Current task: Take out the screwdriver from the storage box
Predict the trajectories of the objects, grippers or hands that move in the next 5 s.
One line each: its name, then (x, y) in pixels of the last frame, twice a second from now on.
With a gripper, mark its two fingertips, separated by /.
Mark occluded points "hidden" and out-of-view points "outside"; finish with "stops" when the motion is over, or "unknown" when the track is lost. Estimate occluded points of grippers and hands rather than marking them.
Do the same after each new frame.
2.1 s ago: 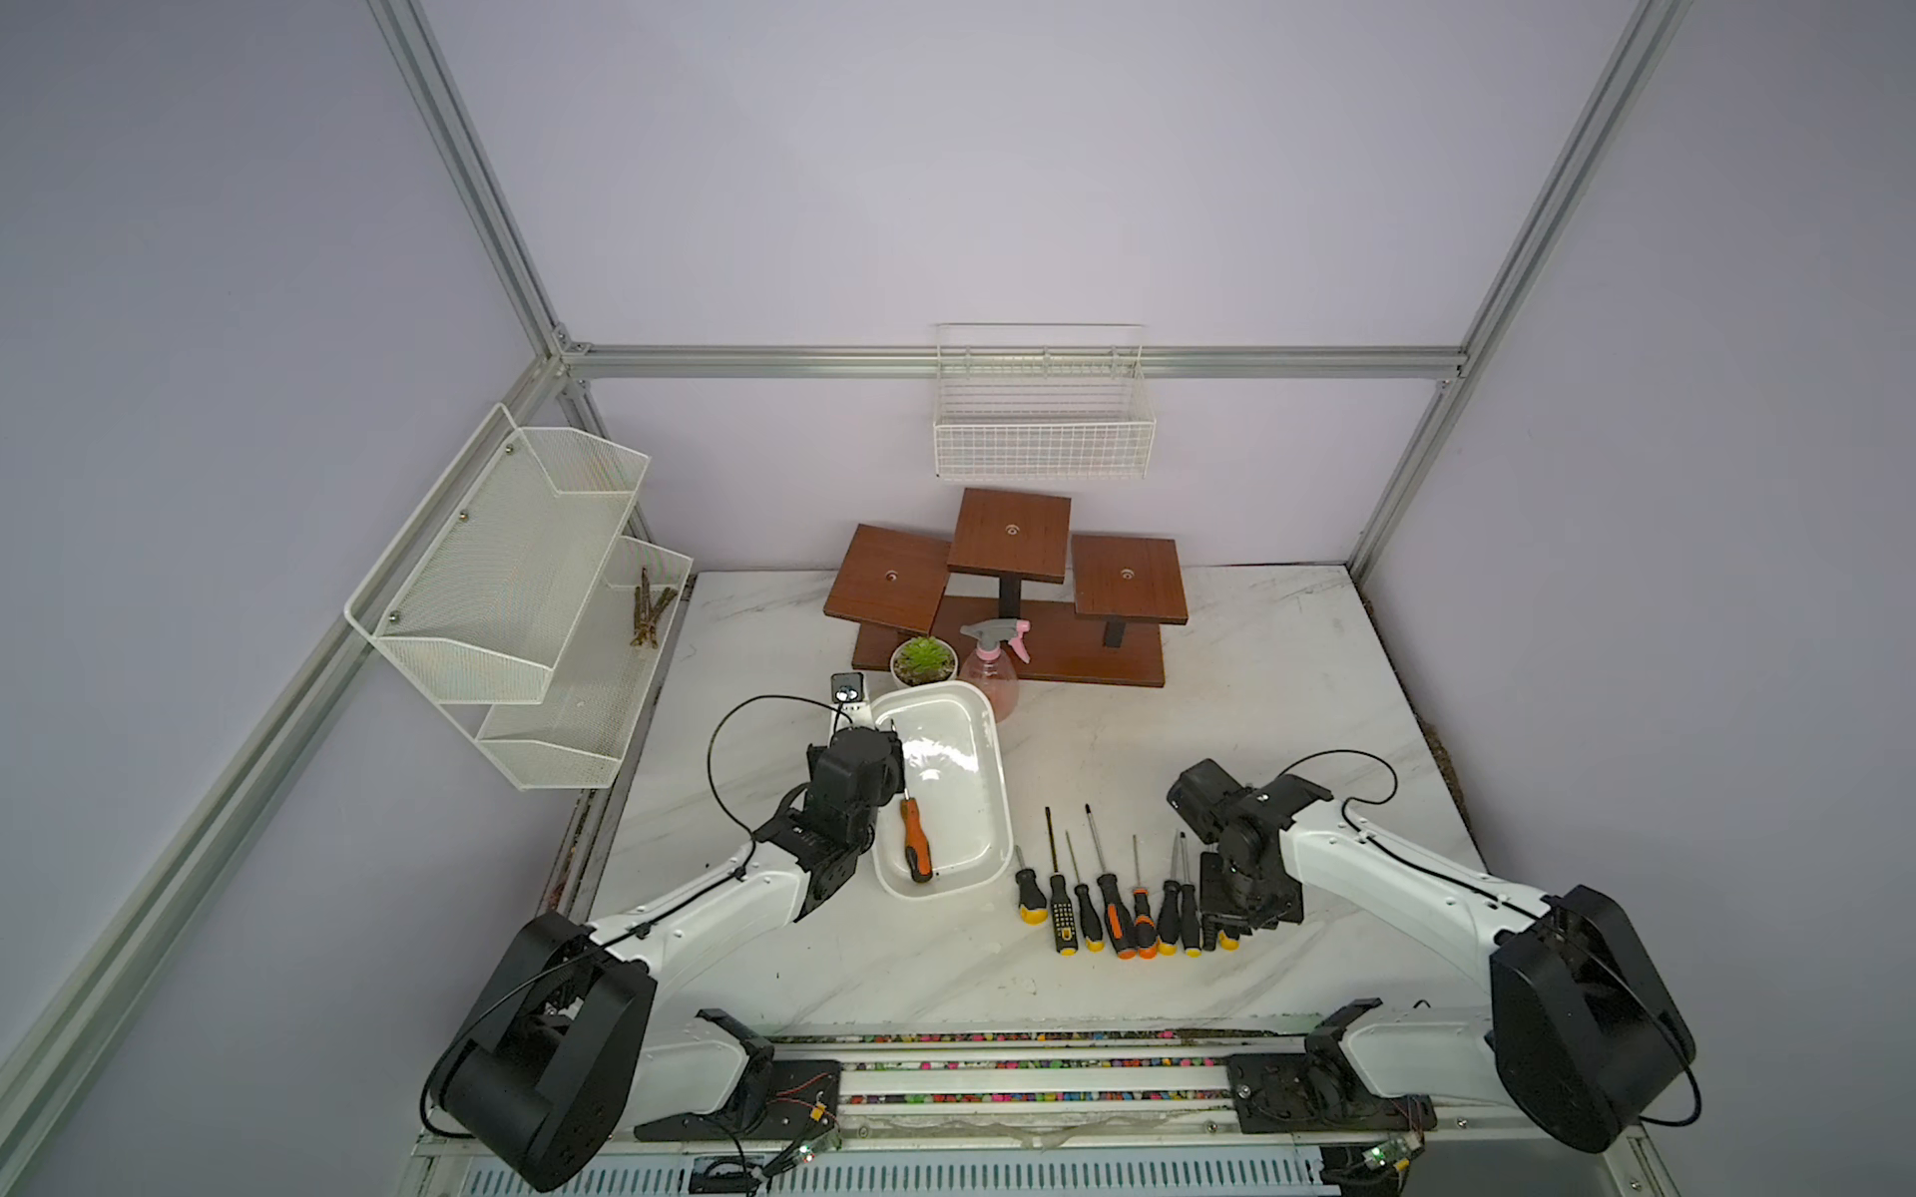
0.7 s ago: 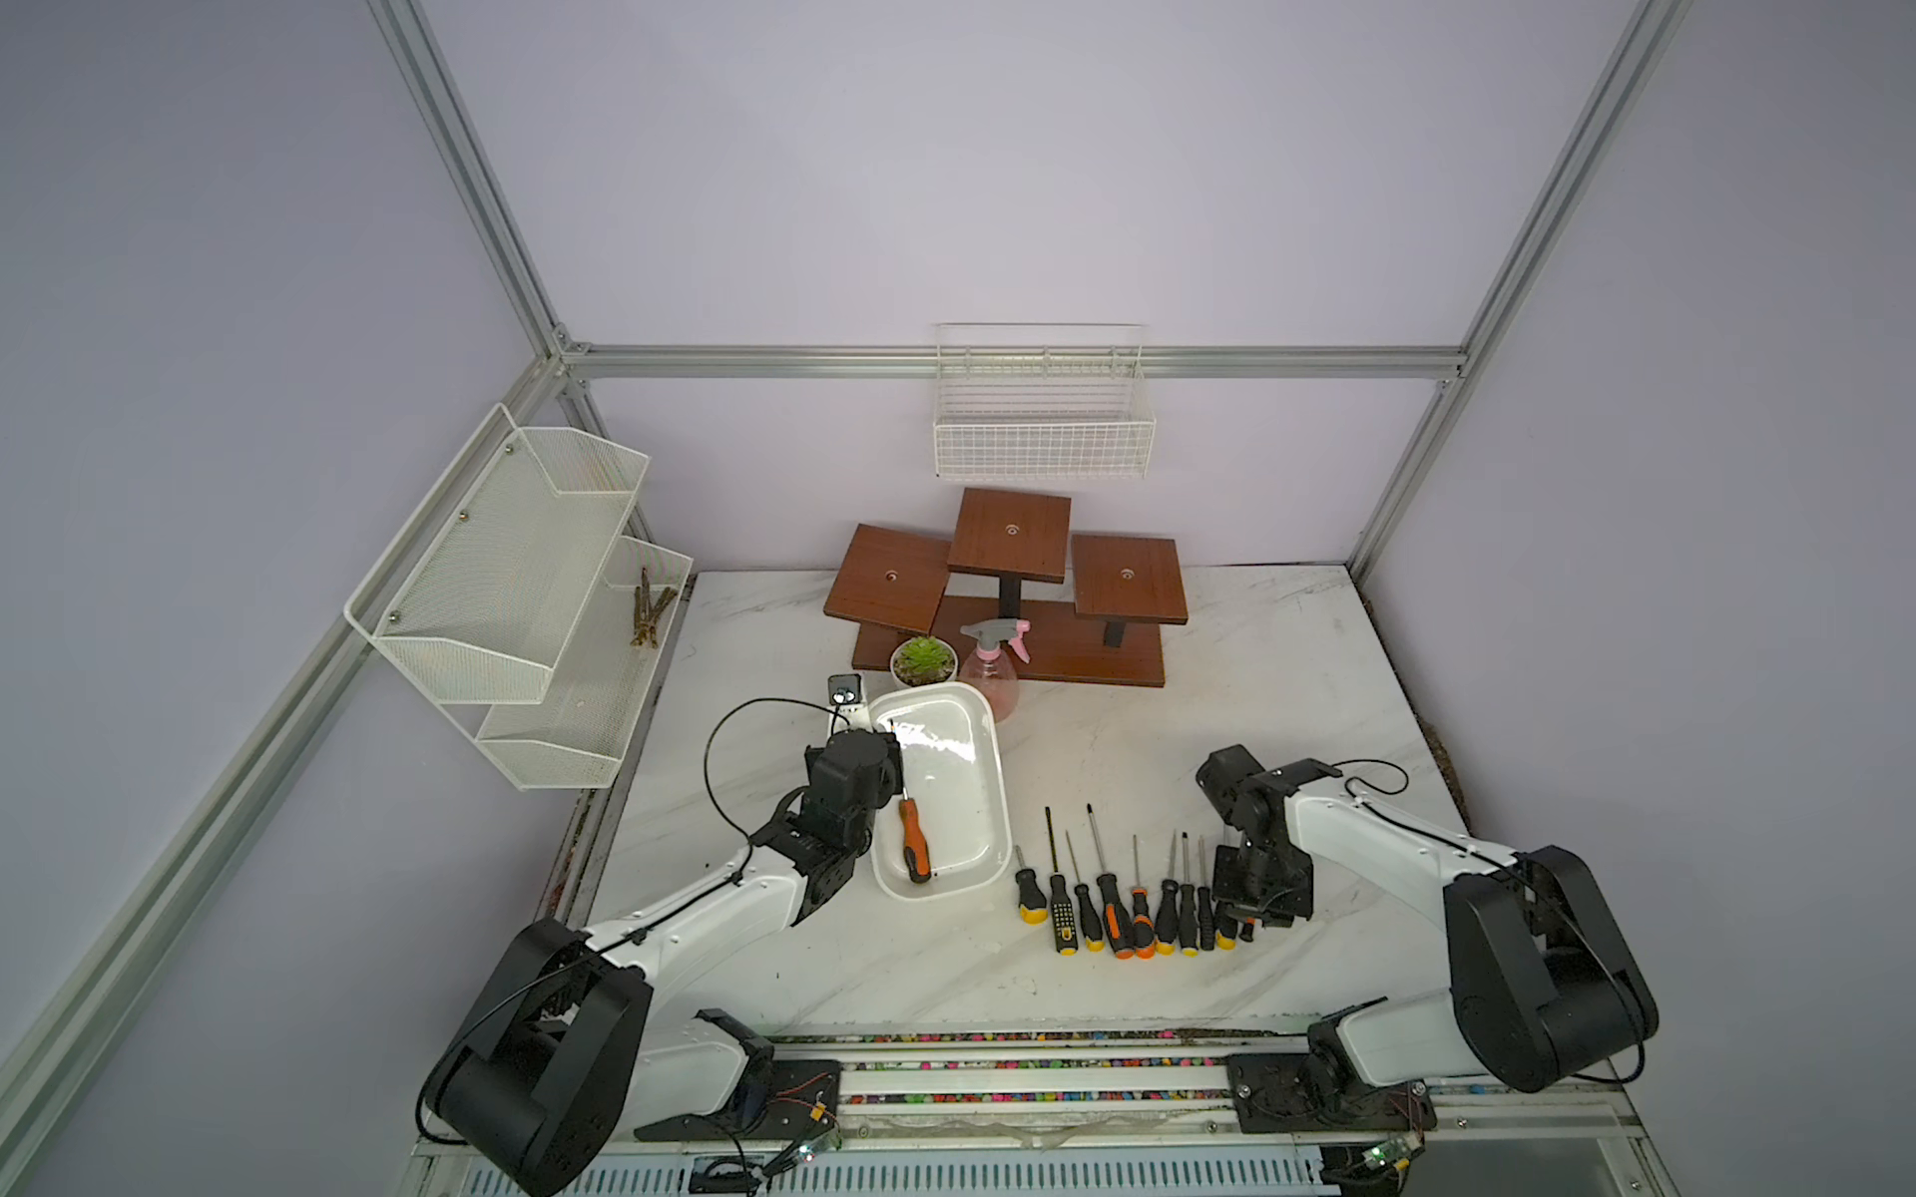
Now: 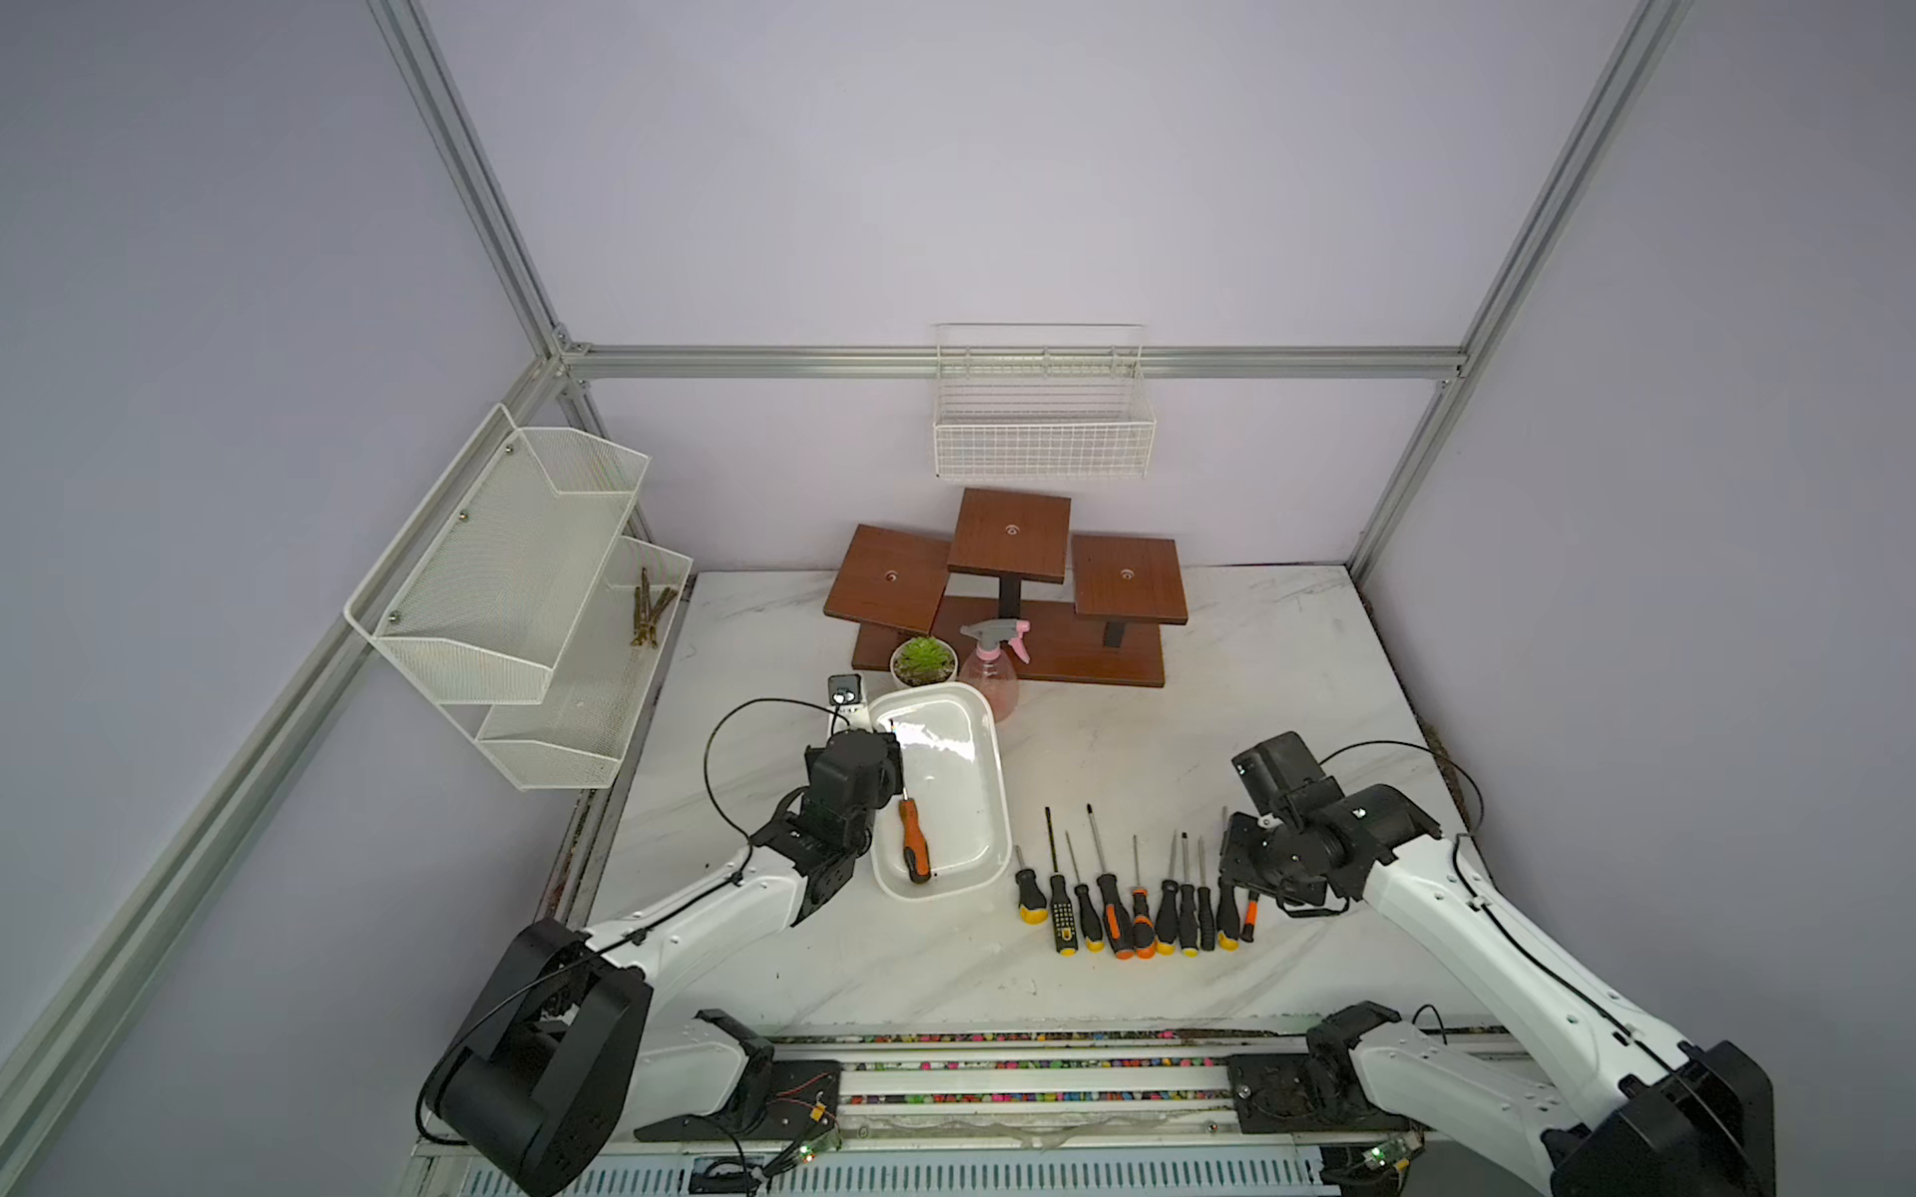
large orange and black screwdriver: (910, 814) (910, 814) (908, 814) (907, 814) (902, 812) (910, 811) (931, 754) (1026, 770) (1122, 787) (1180, 824) (1221, 862)
robot's right gripper: (1225, 865)/(1253, 875) (1041, 863)/(1080, 858) (920, 836)/(962, 830) (894, 826)/(938, 820) (896, 819)/(910, 817) (899, 822)/(913, 818) (923, 790)/(938, 786) (1020, 818)/(1035, 815) (1117, 833)/(1132, 832) (1186, 858)/(1203, 858) (1216, 872)/(1232, 874)

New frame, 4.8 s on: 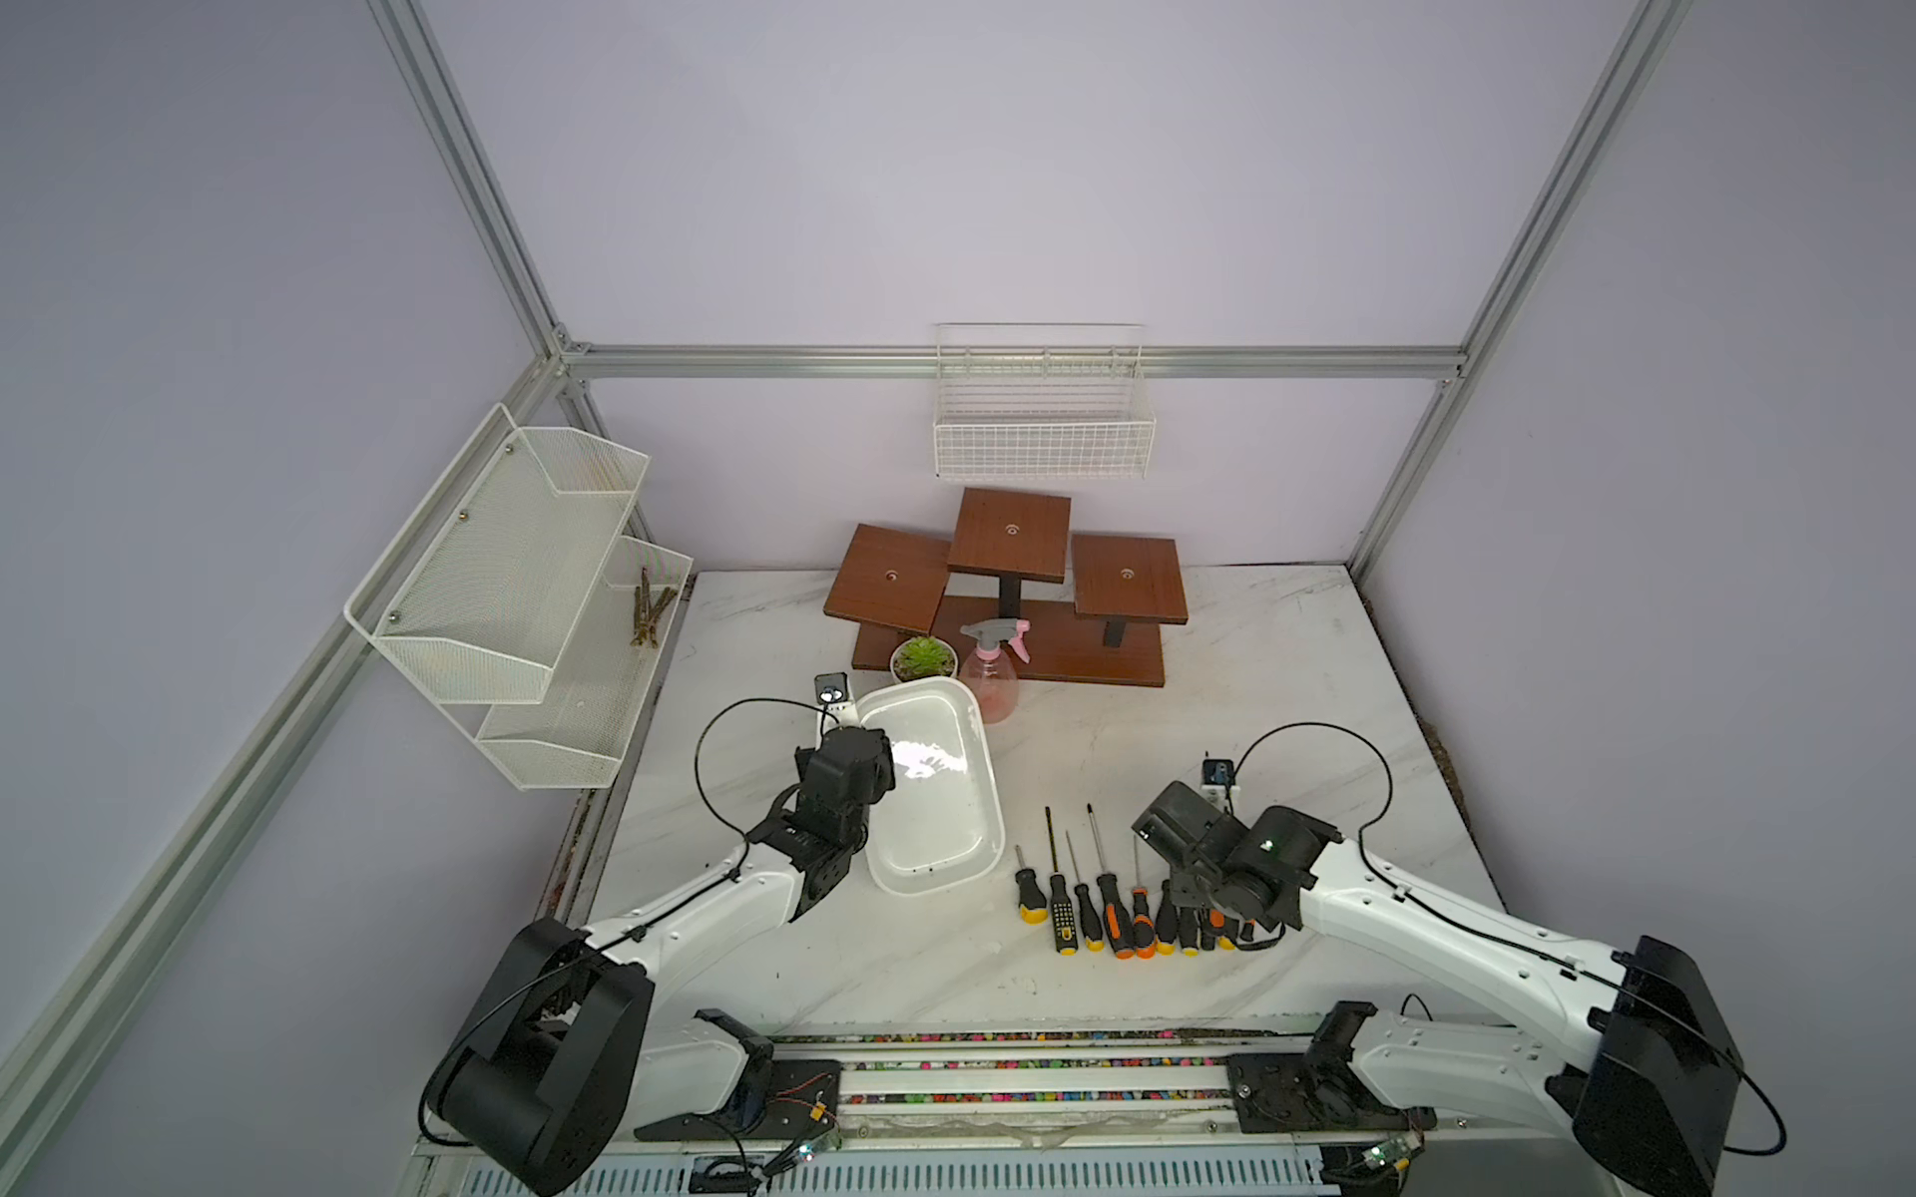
large orange and black screwdriver: (1209, 850) (1239, 880) (1253, 886) (1267, 889) (1274, 886) stops
robot's left gripper: (851, 724)/(855, 724) (855, 724)/(859, 724) (856, 724)/(860, 724) (855, 724)/(860, 724) (851, 731)/(855, 731) (851, 731)/(855, 731) (851, 731)/(856, 730) (852, 731)/(856, 730) (853, 731)/(858, 731) (865, 714)/(870, 714) (872, 756)/(877, 756)
robot's right gripper: (1203, 869)/(1220, 870) (1234, 886)/(1250, 889) (1248, 888)/(1264, 891) (1263, 893)/(1279, 897) (1277, 891)/(1293, 896) (1276, 887)/(1292, 892) (1275, 888)/(1291, 892) (1269, 886)/(1291, 892) (1266, 877)/(1291, 884) (1263, 864)/(1290, 874) (1205, 820)/(1235, 826)

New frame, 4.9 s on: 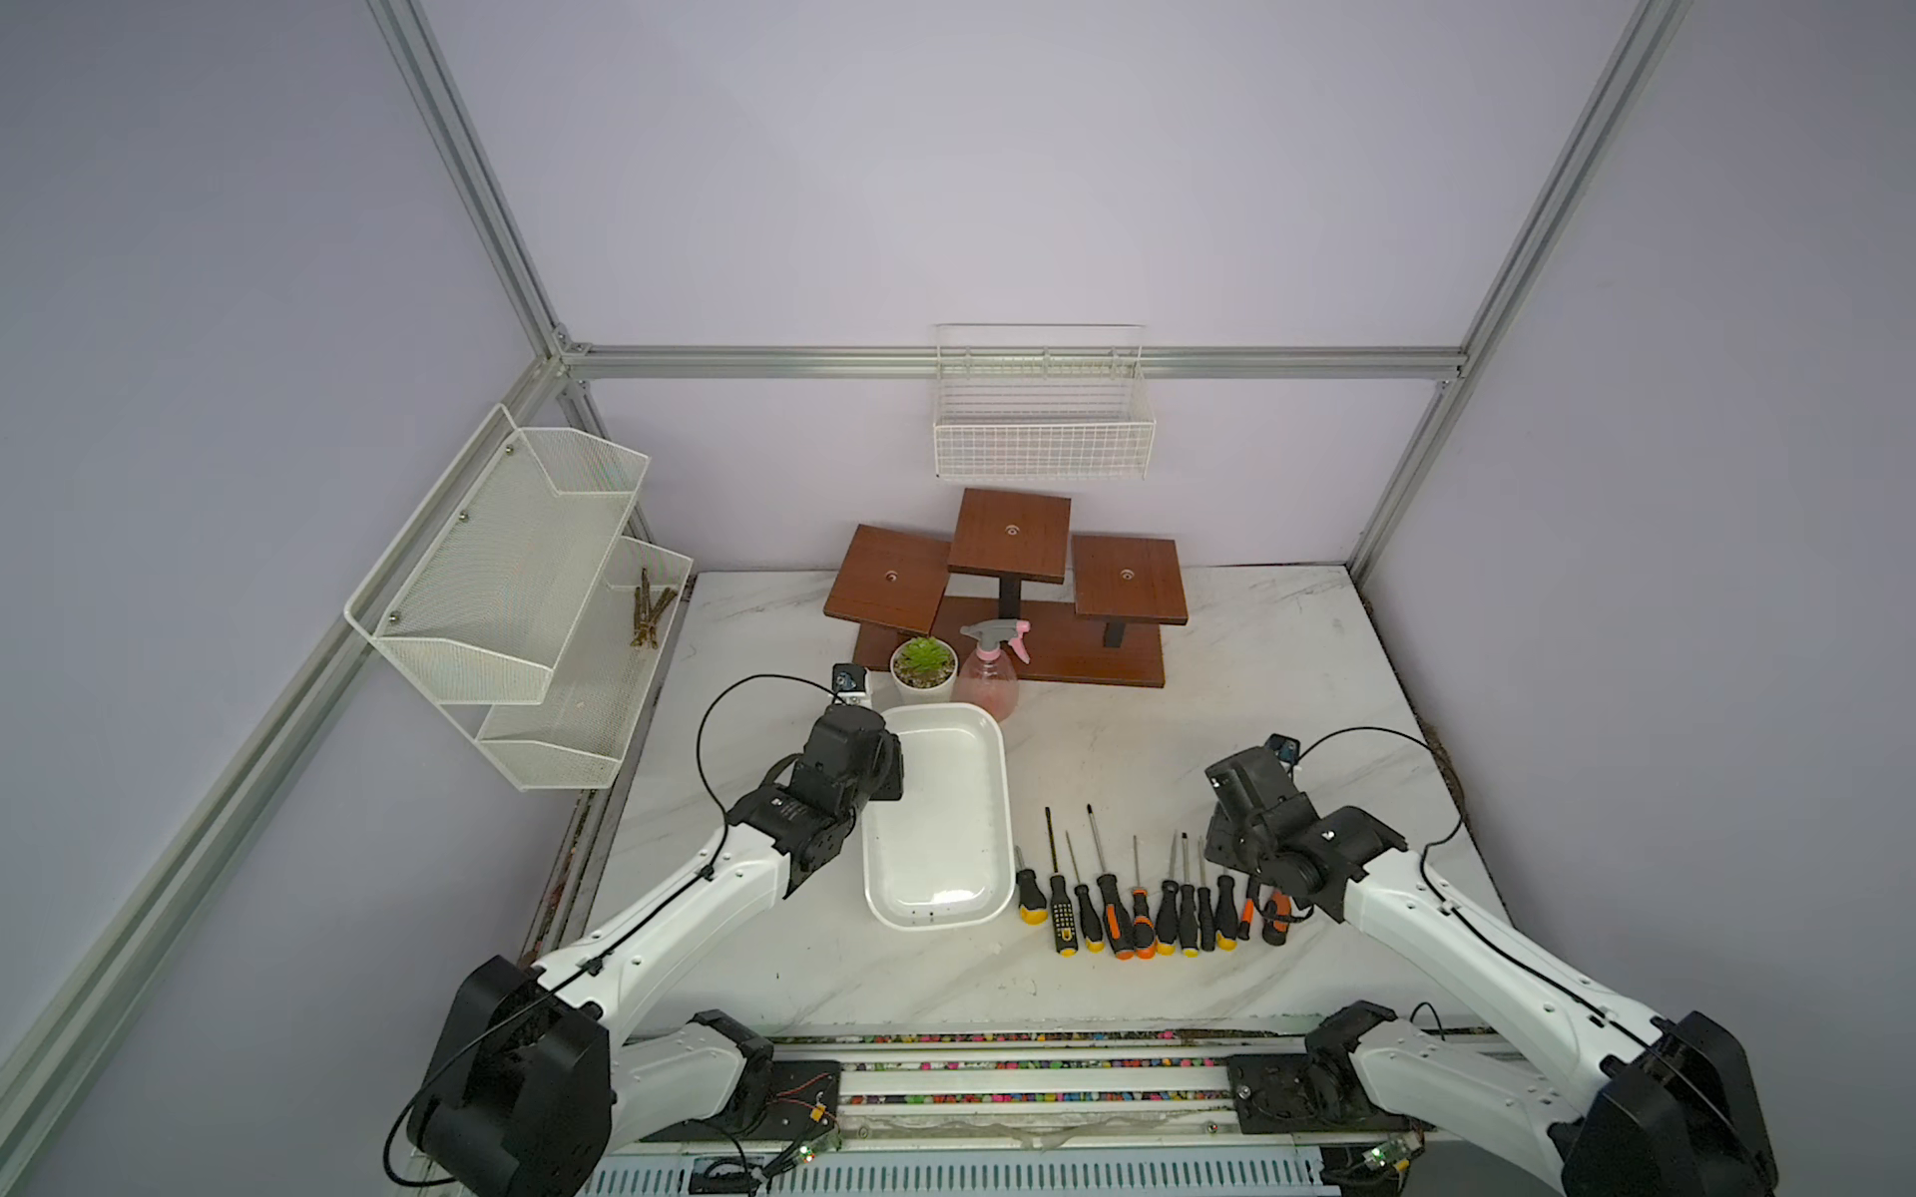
robot's left gripper: (871, 741)/(876, 741) (890, 783)/(894, 783) (863, 785)/(889, 786) (830, 748)/(907, 750) (768, 746)/(851, 729) (741, 757)/(821, 748) (721, 747)/(797, 736) stops
robot's right gripper: (1223, 829)/(1254, 838) (1158, 783)/(1196, 779) (1132, 759)/(1191, 747) (1158, 730)/(1234, 725) (1173, 746)/(1243, 734) (1222, 717)/(1292, 720) stops

